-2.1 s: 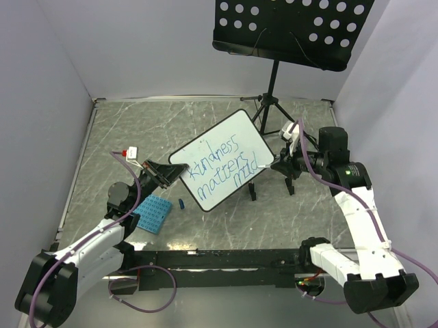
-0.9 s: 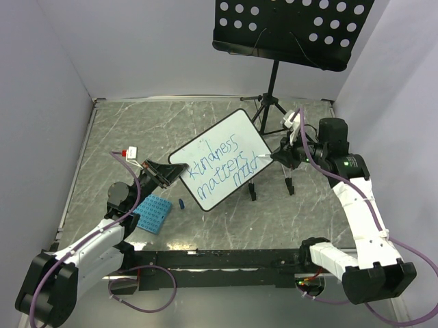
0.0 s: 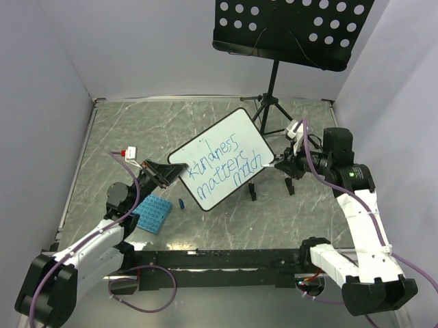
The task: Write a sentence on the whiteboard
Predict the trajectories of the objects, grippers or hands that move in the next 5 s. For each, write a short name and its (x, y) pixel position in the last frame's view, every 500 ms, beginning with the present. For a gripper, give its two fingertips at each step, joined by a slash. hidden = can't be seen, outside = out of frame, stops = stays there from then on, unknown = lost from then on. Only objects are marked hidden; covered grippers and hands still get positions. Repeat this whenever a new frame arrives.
small whiteboard: (222, 159) (221, 159) (221, 162) (222, 166) (223, 169) stops
white marker pen: (277, 165) (279, 163) (277, 157) stops
robot's left gripper: (186, 164)/(186, 164) (185, 164)/(185, 164) (186, 165)/(186, 165) (187, 168)/(187, 168) (188, 170)/(189, 170) (189, 171)/(189, 171) (189, 172)/(190, 172) (190, 172)/(190, 172) (190, 171)/(190, 171) stops
robot's right gripper: (276, 165)/(277, 162) (278, 162)/(279, 160) (278, 155)/(280, 152) stops

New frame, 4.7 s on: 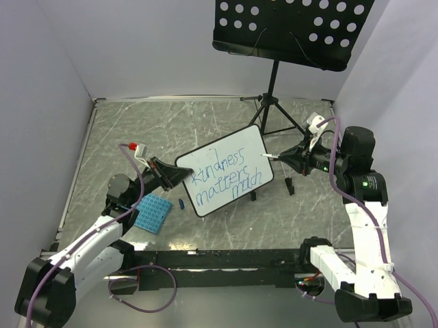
small whiteboard: (224, 170) (226, 169) (225, 158) (203, 140) (196, 137) (231, 153) (262, 155) (268, 159) (267, 163) stops
robot's left gripper: (192, 169)/(192, 169) (193, 168)/(193, 168) (198, 156)/(198, 156) (171, 139)/(172, 139) (162, 138)/(162, 138) (199, 145)/(199, 146) (236, 146)/(236, 146) (240, 150)/(241, 150) (238, 156)/(238, 156) (238, 157)/(241, 160) (224, 145)/(232, 152)

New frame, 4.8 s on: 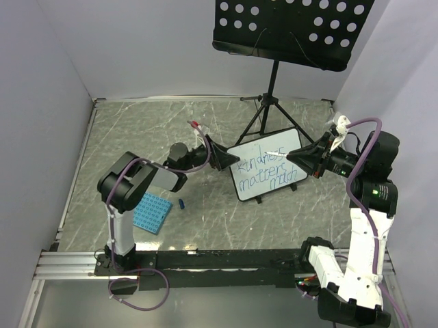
white marker pen: (283, 156) (281, 160) (278, 165) (276, 166) (276, 167) (276, 167) (276, 167) (267, 173) (252, 181) (246, 184) (240, 187)
robot's left gripper: (233, 151)/(239, 158) (191, 142)/(206, 143) (178, 188)/(196, 180) (176, 206)/(193, 198) (177, 206)/(188, 202) (181, 201)/(183, 201) (184, 198)/(187, 198) (189, 199)/(189, 199) (206, 190)/(206, 190) (217, 200)/(218, 200) (220, 199)/(220, 199)
robot's right gripper: (288, 154)/(289, 152) (287, 156)/(288, 154) (282, 164)/(284, 162) (281, 166)/(282, 164) (280, 166)/(281, 164) (280, 166)/(281, 164) (280, 167)/(281, 165) (274, 171)/(275, 169) (255, 179)/(256, 177) (243, 182)/(244, 180) (240, 185)/(241, 183)

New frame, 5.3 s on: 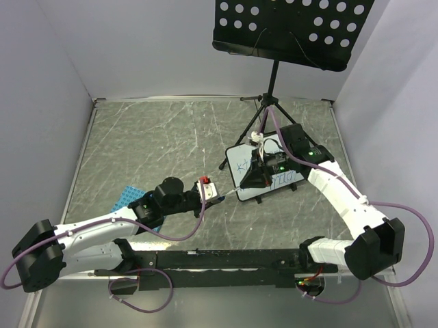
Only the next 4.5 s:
white marker pen: (237, 189) (236, 190) (236, 191) (236, 192) (230, 192) (221, 191) (191, 193) (187, 193) stops
blue marker cap: (220, 199) (220, 199) (224, 198) (226, 200) (221, 202) (213, 205) (190, 207) (187, 207) stops
robot's left gripper: (220, 199)/(220, 200) (220, 200)/(220, 200) (224, 199)/(224, 199) (227, 201)/(227, 201) (223, 204)/(223, 204) (213, 206)/(213, 207) (189, 208)/(189, 208) (180, 206)/(194, 203) (165, 163)/(184, 164) (157, 152)/(177, 157)
robot's right gripper: (240, 186)/(240, 184) (239, 187)/(239, 186) (237, 189)/(237, 187) (234, 191)/(235, 189) (232, 193)/(232, 191) (237, 185)/(238, 168) (252, 185)/(259, 163) (265, 182)/(275, 162) (283, 173)/(306, 160) (302, 158)/(330, 157)

